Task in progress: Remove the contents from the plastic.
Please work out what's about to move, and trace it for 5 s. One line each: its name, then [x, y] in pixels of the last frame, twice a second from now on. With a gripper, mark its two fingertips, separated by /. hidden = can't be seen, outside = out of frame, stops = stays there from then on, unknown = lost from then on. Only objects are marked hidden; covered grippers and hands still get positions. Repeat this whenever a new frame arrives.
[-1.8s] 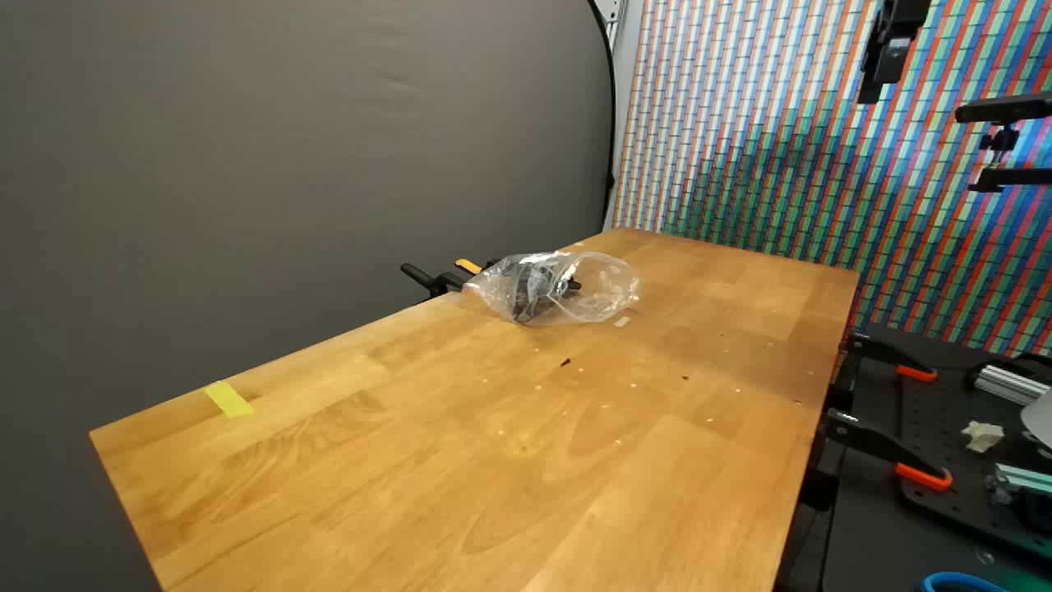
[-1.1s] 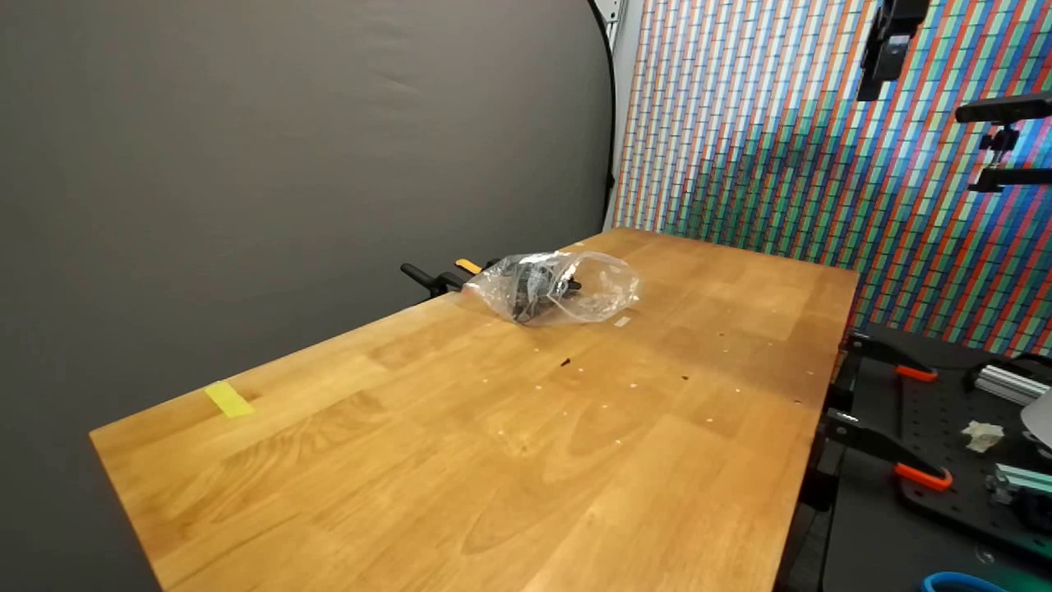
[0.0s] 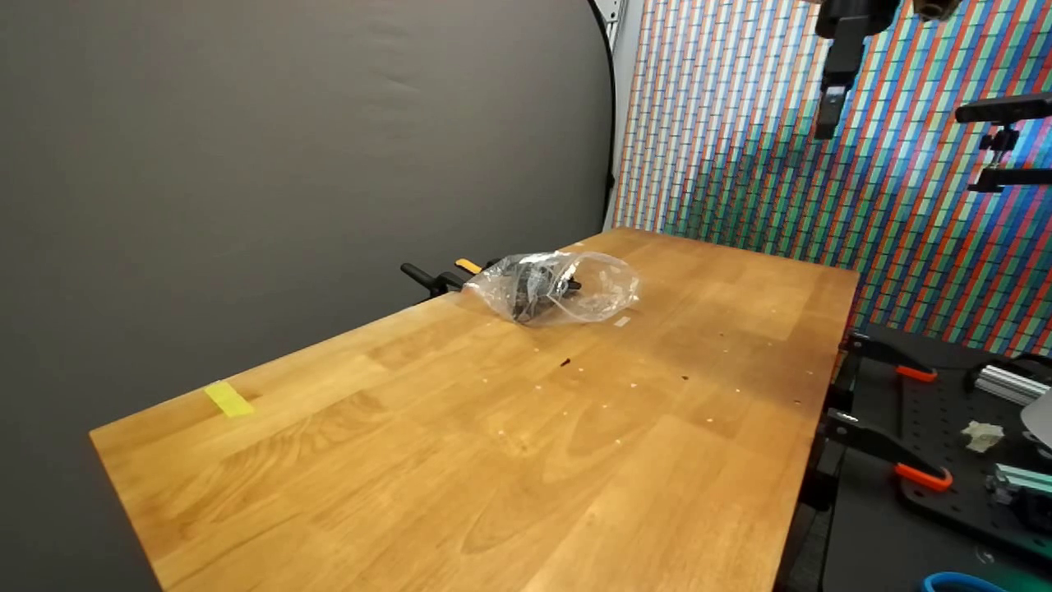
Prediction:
gripper: [821, 141]/[824, 131] [750, 202]/[739, 205] [686, 234]/[663, 241] [649, 268]/[615, 270] [623, 288]/[583, 287] [601, 285]/[561, 279] [597, 287]/[556, 281] [600, 294]/[560, 289] [582, 299]/[543, 295] [561, 298]/[542, 297] [555, 293]/[551, 292]

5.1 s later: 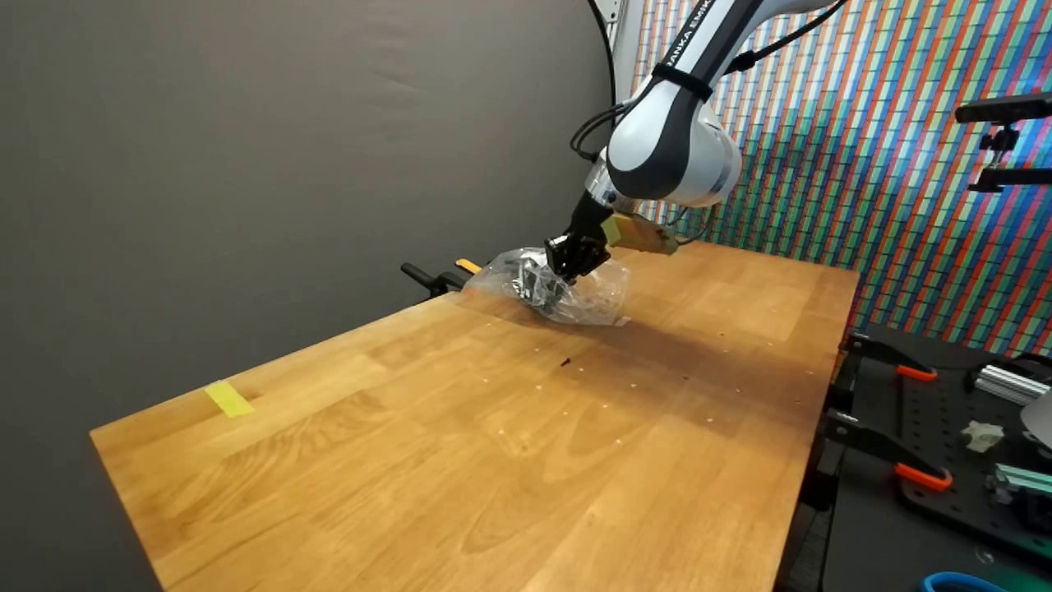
black wiring harness: [542, 283] [549, 279] [566, 281] [598, 284] [625, 285] [650, 287] [676, 288] [587, 309] [545, 320] [539, 325] [554, 323]
gripper: [555, 292]/[552, 292] [566, 288]/[564, 288] [593, 278]/[591, 278] [631, 269]/[629, 270] [729, 264]/[727, 266] [771, 235]/[769, 237] [723, 198]/[721, 198] [597, 221]/[595, 220] [566, 263]/[564, 262] [600, 266]/[598, 266] [634, 263]/[632, 262]

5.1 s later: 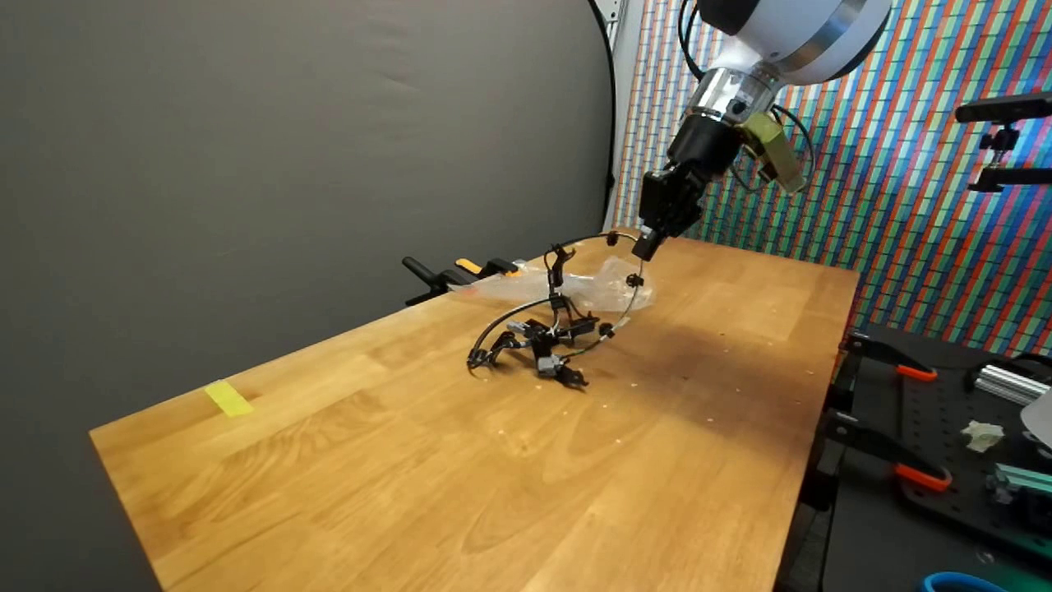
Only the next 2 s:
gripper: [641, 260]/[640, 259] [698, 252]/[697, 252] [717, 249]/[709, 249] [718, 213]/[689, 212] [725, 172]/[687, 170]

